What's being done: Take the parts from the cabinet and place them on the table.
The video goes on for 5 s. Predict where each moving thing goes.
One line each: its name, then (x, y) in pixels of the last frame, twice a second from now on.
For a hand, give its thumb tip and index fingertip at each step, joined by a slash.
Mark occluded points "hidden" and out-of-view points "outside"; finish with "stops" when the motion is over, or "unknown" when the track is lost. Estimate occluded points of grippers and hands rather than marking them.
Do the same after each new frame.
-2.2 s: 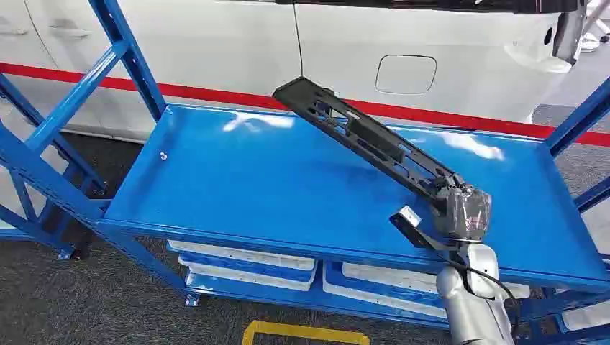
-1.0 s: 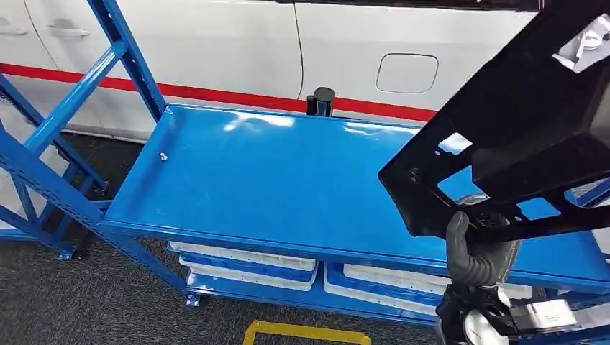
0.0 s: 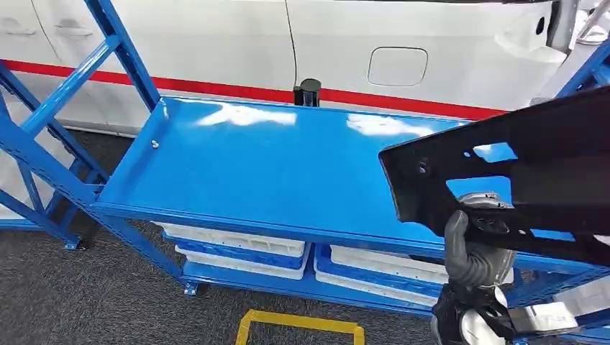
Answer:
black plastic license plate holder: (553, 189) (543, 221) (544, 225) (547, 234) (551, 236) (553, 236) (555, 244) (560, 254) (562, 258) (564, 260) (567, 262)
right robot hand: (459, 213)/(467, 196) (457, 211)/(467, 194) (461, 213)/(471, 198) (469, 220)/(478, 204) (475, 220)/(484, 205) (478, 221)/(487, 206) (481, 227)/(490, 212) (488, 233)/(497, 220) (494, 239)/(503, 226) (501, 243)/(509, 229) (507, 246)/(517, 232)

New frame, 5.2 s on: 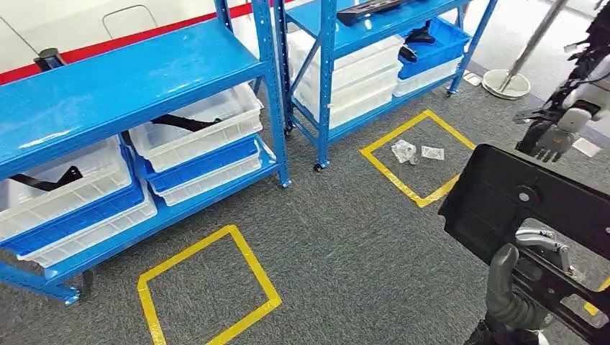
black plastic license plate holder: (568, 263) (570, 265) (571, 267) (573, 258) (566, 254) (560, 252) (561, 252) (563, 250) (564, 246) (566, 247) (571, 255)
right robot hand: (510, 247)/(519, 233) (515, 249)/(524, 236) (517, 254)/(527, 241) (520, 247)/(530, 233) (504, 241)/(513, 228) (491, 238)/(501, 226) (492, 237)/(501, 227) (495, 236)/(504, 225) (496, 232)/(505, 221) (501, 233)/(509, 222) (510, 243)/(519, 231)

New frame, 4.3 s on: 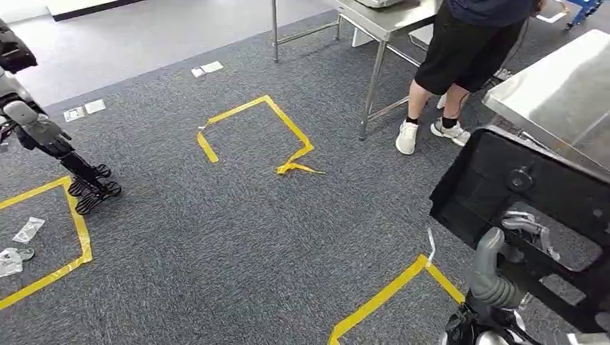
black plastic license plate holder: (564, 244) (569, 252) (574, 260) (577, 266) (577, 264) (576, 261) (575, 260) (570, 257) (565, 255) stops
right robot hand: (497, 230)/(505, 218) (506, 239)/(515, 227) (516, 248)/(526, 236) (524, 255)/(533, 243) (522, 254)/(531, 242) (522, 250)/(531, 239) (519, 248)/(528, 236) (510, 244)/(519, 232) (502, 242)/(510, 229) (497, 239)/(505, 227) (496, 239)/(504, 227)

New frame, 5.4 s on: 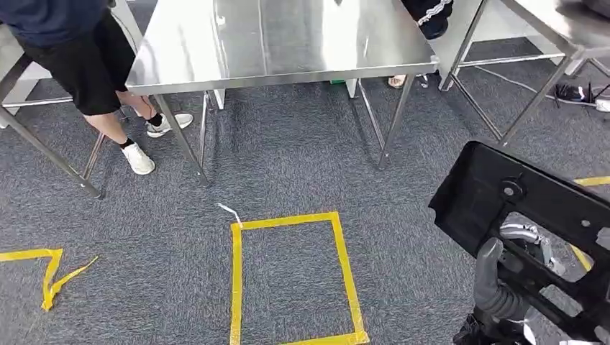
black plastic license plate holder: (562, 254) (557, 248) (553, 246) (553, 245) (554, 248) (552, 252) (548, 247) (529, 238) (478, 213) (347, 140) (261, 103)
right robot hand: (496, 240)/(504, 229) (486, 232)/(494, 221) (480, 231)/(490, 220) (481, 230)/(490, 218) (481, 235)/(490, 223) (478, 238)/(487, 226) (474, 232)/(482, 221) (438, 226)/(446, 212) (366, 214)/(375, 197) (256, 189)/(267, 174) (255, 177)/(270, 163)

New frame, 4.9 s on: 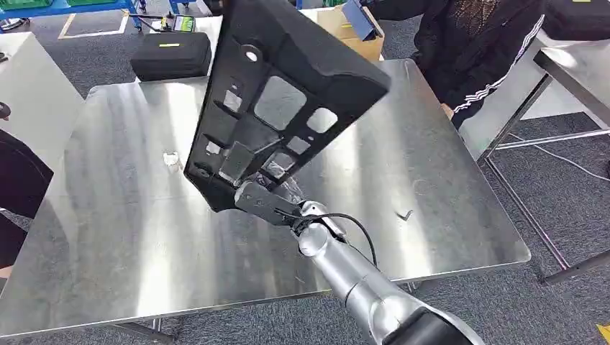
black plastic license plate holder: (269, 110) (239, 82) (263, 74) (308, 74) (316, 123) (315, 144) (308, 170) (306, 180) stops
right robot hand: (252, 183)/(267, 169) (277, 153)/(290, 136) (331, 122)/(338, 103) (376, 117)/(383, 93) (370, 130)/(376, 93) (347, 129)/(351, 89) (315, 121)/(319, 63) (286, 114)/(282, 42) (289, 177)/(276, 123) (258, 284)/(222, 234) (249, 310)/(209, 260)

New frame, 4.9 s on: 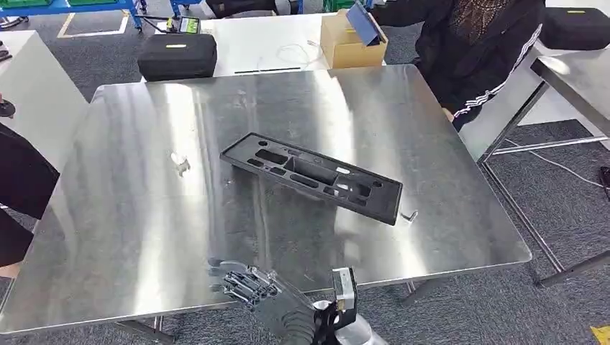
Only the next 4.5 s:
black plastic license plate holder: (311, 176) (294, 173) (308, 161) (304, 136) (312, 112) (312, 96) (322, 85) (302, 72) (318, 55) (282, 46)
right robot hand: (248, 311)/(208, 261) (252, 309)/(212, 257) (252, 311)/(213, 260) (248, 312)/(211, 259) (240, 333)/(220, 256) (304, 331)/(297, 315) outside outside outside outside

